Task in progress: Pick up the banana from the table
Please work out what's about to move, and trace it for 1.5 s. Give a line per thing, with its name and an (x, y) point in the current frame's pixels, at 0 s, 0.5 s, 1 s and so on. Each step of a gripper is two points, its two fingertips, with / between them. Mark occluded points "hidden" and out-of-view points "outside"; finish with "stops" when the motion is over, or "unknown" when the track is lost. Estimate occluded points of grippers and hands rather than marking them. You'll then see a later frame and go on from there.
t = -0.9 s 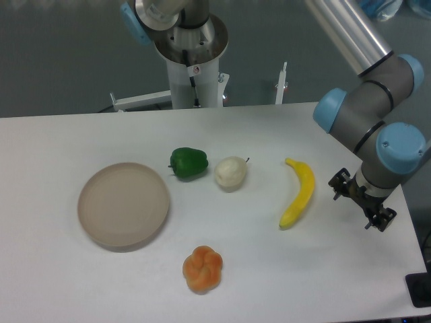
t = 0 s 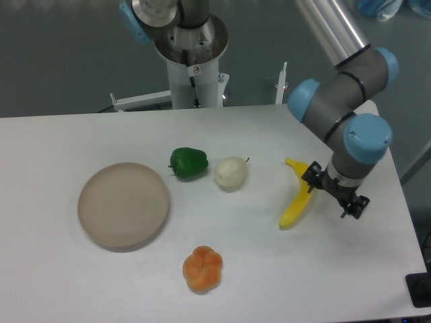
black robot gripper: (309, 192)/(342, 217) (290, 203)/(327, 221) (282, 213)/(314, 226) (286, 213)/(305, 221)

